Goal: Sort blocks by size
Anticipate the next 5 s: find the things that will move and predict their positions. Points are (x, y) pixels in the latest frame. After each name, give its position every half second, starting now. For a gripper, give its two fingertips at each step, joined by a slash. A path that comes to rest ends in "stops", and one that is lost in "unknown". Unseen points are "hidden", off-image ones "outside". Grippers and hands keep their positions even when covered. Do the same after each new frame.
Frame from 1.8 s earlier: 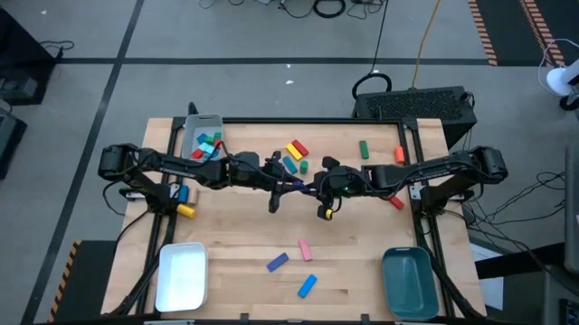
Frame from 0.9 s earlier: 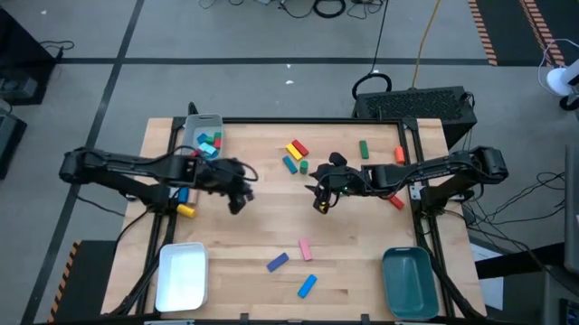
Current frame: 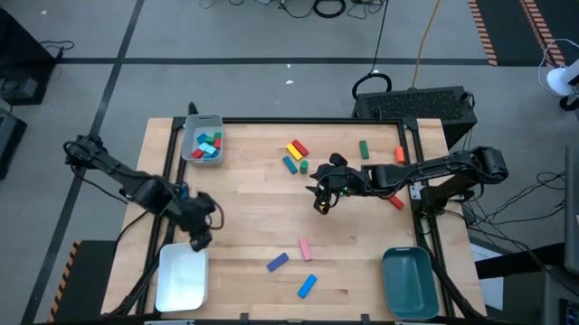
red block: (394, 200) (394, 200) (394, 200) (394, 200) (395, 200) hidden hidden hidden hidden hidden (305, 209)
robot's left gripper: (209, 232)/(210, 235) (195, 251)/(196, 254) (196, 261)/(197, 265) (199, 256)/(203, 264) (196, 257)/(200, 267) (197, 257)/(201, 266) (198, 256)/(202, 266) (222, 237)/(226, 247) (240, 223)/(244, 233) (269, 213)/(274, 224) (275, 196)/(286, 217)
robot's right gripper: (306, 186)/(310, 177) (308, 187)/(312, 178) (315, 184)/(319, 176) (378, 201)/(382, 192) (389, 202)/(394, 192) (386, 202)/(395, 190) (386, 199)/(389, 197) (355, 195)/(357, 192) (320, 197)/(321, 193) (310, 204)/(309, 199) (306, 210)/(305, 204)

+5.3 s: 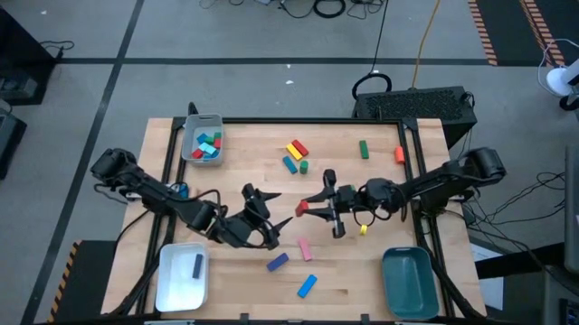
red block: (301, 208) (295, 209) (296, 209) (295, 209) (294, 209) (293, 209) (265, 225) (236, 241) (208, 257) (200, 262) hidden
robot's left gripper: (282, 194)/(293, 216) (295, 200)/(304, 223) (299, 206)/(302, 217) (299, 208)/(302, 215) (298, 209)/(301, 217) (296, 206)/(299, 214) (270, 213)/(274, 220) (229, 238)/(233, 244) (200, 259)/(202, 266) (190, 264)/(193, 271) (183, 261)/(188, 273)
robot's right gripper: (302, 209)/(302, 203) (296, 210)/(295, 204) (296, 212)/(295, 206) (296, 213)/(295, 206) (297, 215)/(295, 207) (300, 208)/(299, 192) (320, 175)/(328, 164) (333, 171)/(343, 162) (334, 171)/(344, 162) (336, 171)/(346, 162) (343, 186)/(350, 175)

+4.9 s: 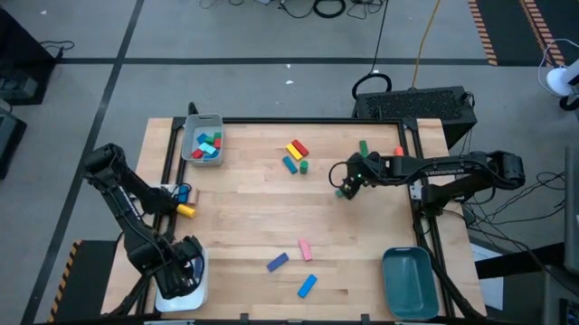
sea-green block: (345, 190) (345, 190) (345, 190) (345, 190) (345, 190) (327, 200) (304, 196) (301, 194) (300, 194) (300, 194) (284, 194)
robot's left gripper: (183, 261)/(188, 273) (204, 247)/(209, 259) (223, 225)/(229, 236) (232, 203)/(239, 215) (243, 186)/(249, 197) (273, 181)/(276, 192) (293, 185)/(292, 197) (296, 187)/(295, 199) (297, 187)/(296, 200) (297, 190)/(296, 196) (283, 188)/(283, 194)
robot's right gripper: (343, 181)/(352, 171) (349, 195)/(351, 182) (349, 198)/(350, 185) (347, 198)/(348, 185) (346, 199)/(347, 190) (329, 204)/(330, 199) (304, 201)/(305, 196) (301, 199)/(302, 194) stops

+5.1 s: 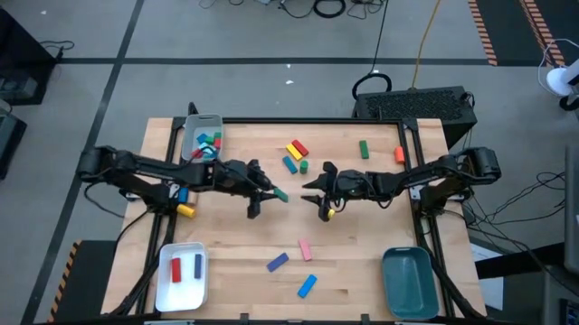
sea-green block: (280, 194) (250, 213) hidden hidden hidden hidden hidden hidden hidden hidden hidden
robot's left gripper: (277, 190)/(278, 196) (248, 206)/(249, 212) (219, 235)/(218, 241) (193, 247)/(193, 253) (191, 246)/(191, 253) (190, 251)/(190, 258) (194, 242)/(194, 253) (197, 240)/(197, 251) (206, 225)/(207, 237) (214, 212)/(217, 223) (216, 208)/(219, 219)
robot's right gripper: (301, 196)/(302, 188) (301, 195)/(303, 187) (303, 192)/(305, 184) (303, 191)/(305, 183) (303, 191)/(305, 184) (303, 191)/(305, 184) (303, 184)/(306, 177) (320, 158)/(326, 153) (348, 155)/(356, 153) (362, 152)/(370, 151) (362, 154)/(369, 153)

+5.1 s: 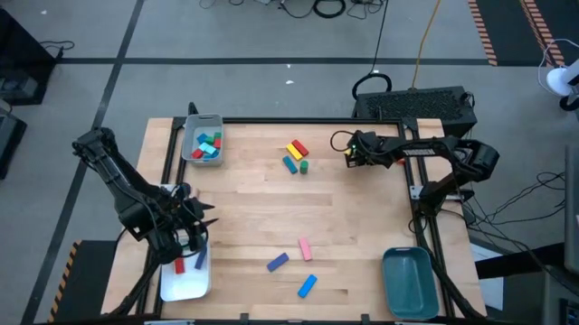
dark green block: hidden hidden (330, 152) (299, 168) (283, 186) (280, 192) (280, 193) (280, 193) (276, 192) (256, 195) (238, 203)
robot's left gripper: (216, 208)/(219, 219) (221, 196)/(225, 207) (222, 185)/(228, 194) (239, 179)/(244, 190) (257, 182)/(260, 194) (274, 185)/(277, 196) (280, 189)/(281, 201) (280, 189)/(281, 197) (279, 190)/(280, 197) (260, 187)/(262, 194) (226, 216)/(227, 222)
robot's right gripper: (361, 156)/(369, 155) (361, 156)/(365, 155) (333, 160)/(336, 157) (302, 173)/(303, 168) (289, 192)/(289, 187) (287, 197)/(288, 191) (287, 197)/(287, 192) (287, 197)/(287, 192) (287, 197)/(288, 187) (294, 181)/(297, 171) (296, 178)/(300, 169)

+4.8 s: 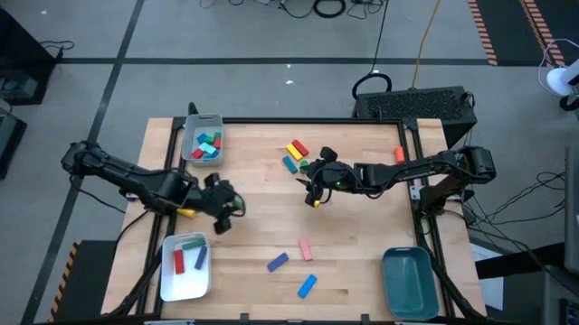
dark green block: (238, 203) hidden hidden hidden hidden hidden (193, 252) stops
green cylinder: (304, 167) (304, 167) hidden hidden hidden hidden (304, 167) (298, 173) (294, 180) (295, 186) hidden
robot's left gripper: (238, 202)/(239, 208) (211, 236)/(211, 242) (191, 246)/(191, 252) (190, 246)/(192, 255) (190, 246)/(192, 257) (195, 244)/(197, 255) (222, 209)/(226, 221) (229, 182)/(237, 191) (230, 179)/(238, 188) stops
robot's right gripper: (296, 179)/(300, 169) (293, 182)/(297, 173) (279, 192)/(282, 183) (277, 186)/(280, 177) (287, 151)/(292, 146) (304, 146)/(310, 142) (300, 151)/(306, 146) (306, 156)/(312, 151) (303, 155)/(307, 150) (304, 155)/(306, 152) (302, 149)/(304, 146)

